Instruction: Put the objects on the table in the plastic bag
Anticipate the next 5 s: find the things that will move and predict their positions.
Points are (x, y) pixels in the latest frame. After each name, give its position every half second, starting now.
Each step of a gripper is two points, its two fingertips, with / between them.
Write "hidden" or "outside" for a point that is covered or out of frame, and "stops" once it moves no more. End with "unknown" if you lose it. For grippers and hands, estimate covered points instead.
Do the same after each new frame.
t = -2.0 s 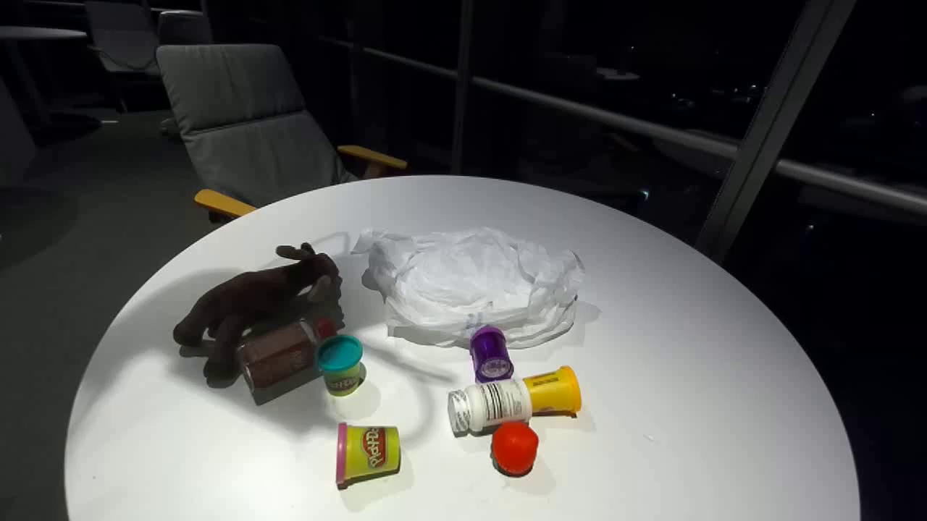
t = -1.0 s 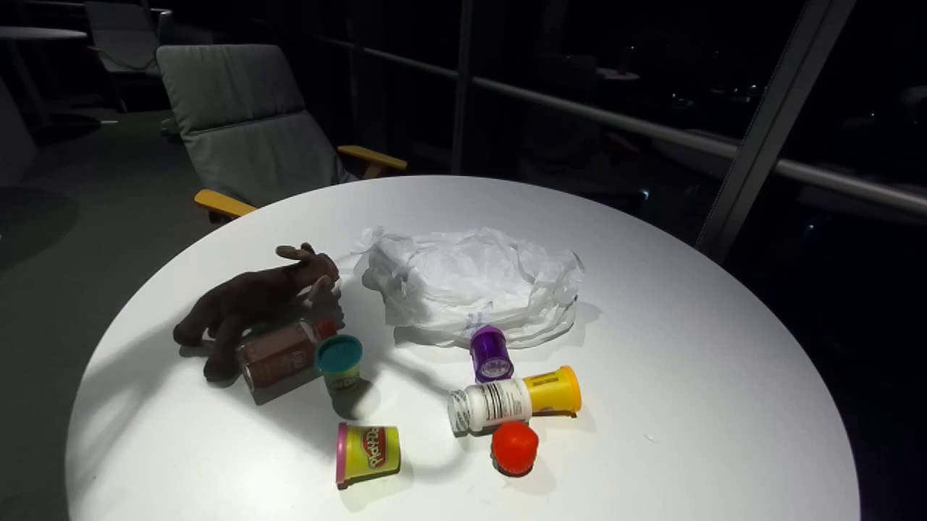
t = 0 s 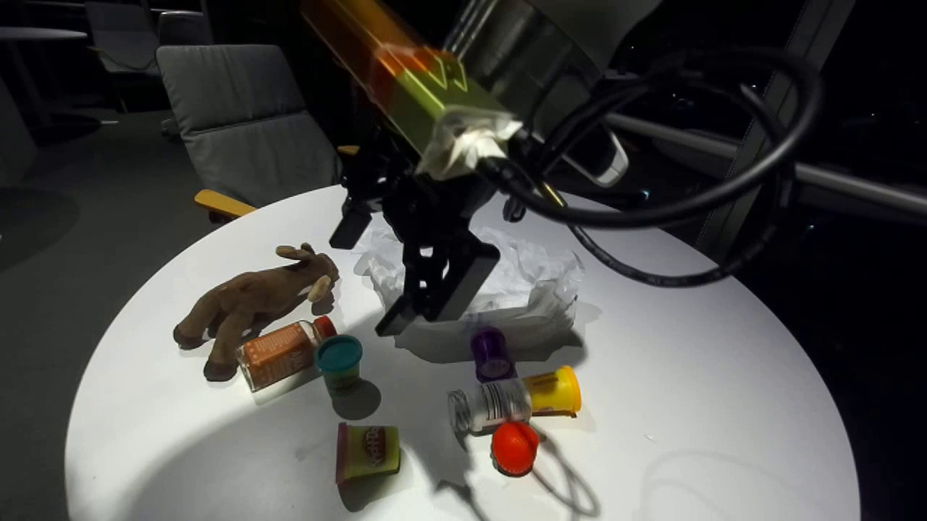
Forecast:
small yellow tub: (552, 392) (552, 392) (552, 392) (552, 392) (552, 392) (552, 392) (552, 392) (555, 389) (563, 351) (559, 263) (513, 285)
gripper: (389, 333)/(343, 254) (419, 370)/(384, 294) (418, 370)/(383, 294) (418, 370)/(383, 294) (467, 363)/(429, 292) (504, 398)/(471, 328) (548, 413)/(517, 348) (565, 414)/(541, 368) (592, 381)/(574, 351) (563, 256)/(546, 234) (500, 277)/(485, 256)

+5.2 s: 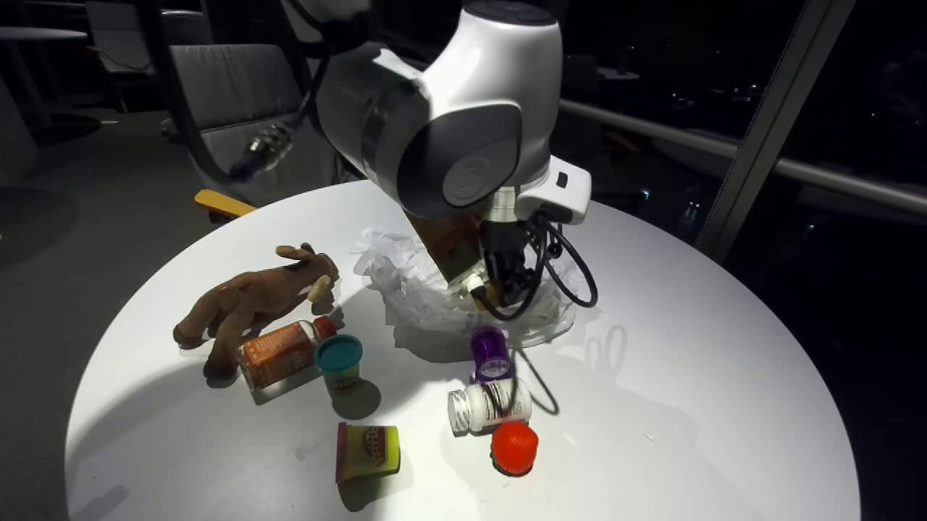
small yellow tub: (495, 294) hidden hidden hidden hidden hidden hidden hidden hidden (514, 304) (514, 304)
small purple tub: (491, 355) (492, 356) (492, 357) (492, 357) (492, 357) (492, 357) (493, 355) (504, 355) (513, 338) (480, 269) (463, 254)
gripper: (506, 304)/(490, 282) (535, 301)/(507, 269) (506, 286)/(452, 247) (488, 371)/(417, 341) (523, 381)/(447, 374) (527, 358)/(455, 356) (522, 356)/(458, 354) (517, 360)/(481, 358) (551, 344)/(511, 339) (483, 276)/(455, 261) (473, 263)/(452, 244)

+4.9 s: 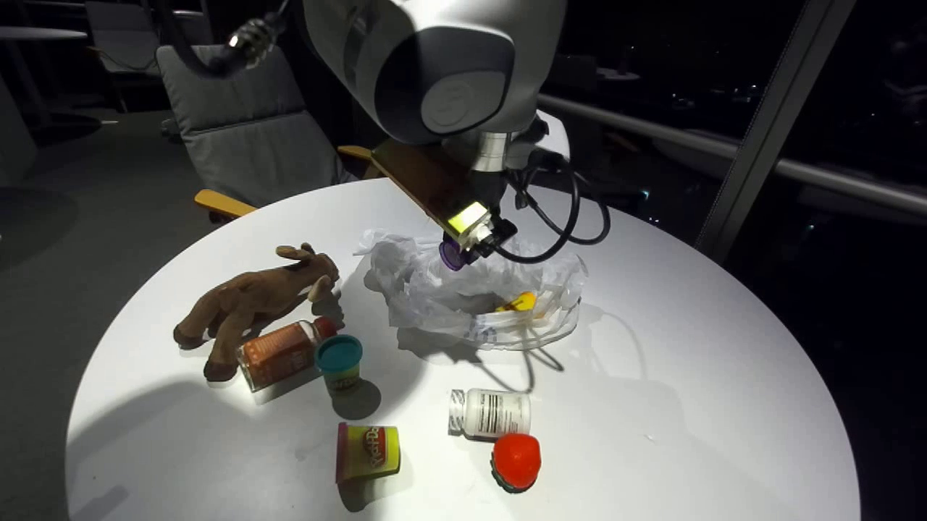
small purple tub: (462, 250) (461, 278) (457, 286) (456, 285) (456, 285) (456, 285) (456, 285) (456, 285) (456, 285) (452, 283) (444, 278)
white pill bottle: (490, 412) (490, 410) (490, 408) (490, 407) (490, 407) (491, 404) (493, 401) (505, 357) (500, 284) (480, 271) (476, 286)
gripper: (471, 260)/(450, 242) (485, 284)/(455, 255) (525, 278)/(480, 236) (491, 343)/(464, 281) (467, 394)/(464, 327) (468, 434)/(477, 365) (478, 434)/(484, 391) (502, 386)/(500, 352) (509, 289)/(493, 264) (484, 274)/(463, 255) (495, 280)/(457, 254)

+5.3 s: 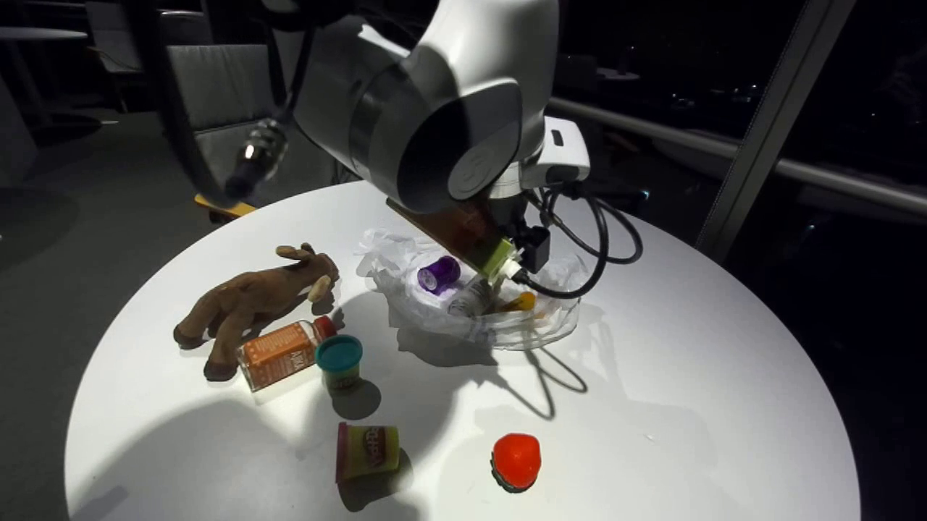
red toy strawberry: (516, 460) (516, 460) (516, 460) (516, 460) (516, 460) (525, 445) (537, 300) (508, 225) hidden (490, 258) (487, 259)
gripper: (516, 272)/(468, 239) (593, 325)/(533, 273) (524, 438)/(474, 370) (511, 479)/(469, 407) (520, 495)/(486, 432) (523, 479)/(503, 441) (555, 330)/(532, 304) (509, 232)/(490, 210) (501, 238)/(484, 215) (520, 243)/(486, 199) (589, 264)/(541, 212)

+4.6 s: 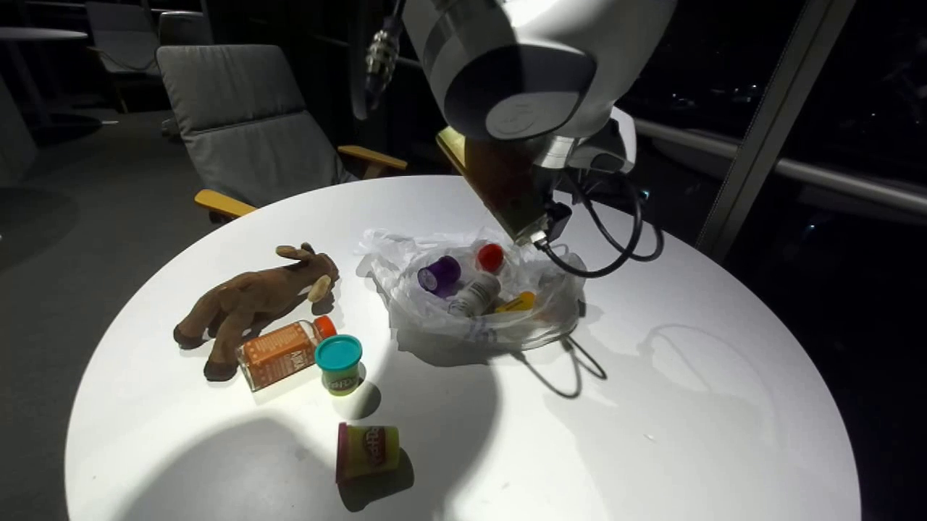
yellow tub with orange lid: hidden hidden hidden hidden hidden hidden hidden (569, 313) (551, 265) (517, 224) (485, 243)
gripper: (526, 241)/(490, 197) (603, 285)/(552, 228) (571, 470)/(530, 376) outside/(516, 455) outside/(539, 485) outside/(572, 510) outside (617, 452)/(602, 404) (563, 252)/(546, 225) (542, 227)/(523, 204) (495, 246)/(479, 223)

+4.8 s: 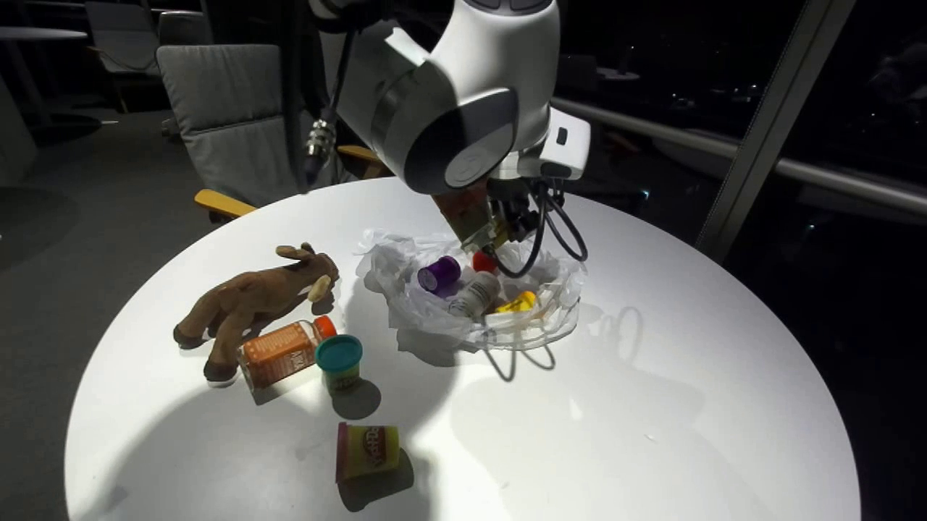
yellow tub with orange lid: (497, 233) (473, 254) (470, 261) stops
Play-Doh tub with teal lid: (340, 365) (340, 365) (340, 365) (340, 365) (340, 365) (340, 365) (340, 365) (339, 363) (349, 347) (391, 301) (433, 255)
spice bottle with red cap: (284, 353) (284, 353) (284, 353) (284, 353) (284, 353) (284, 353) (284, 353) (285, 354) (284, 357) (274, 357) (264, 357)
gripper: (515, 237)/(498, 215) (488, 260)/(467, 231) (516, 227)/(482, 185) (482, 256)/(442, 208) (373, 303)/(338, 257) (331, 349)/(296, 303) (339, 390)/(305, 343) (348, 379)/(320, 341) (351, 371)/(332, 346) (393, 323)/(372, 300) (446, 257)/(424, 238)

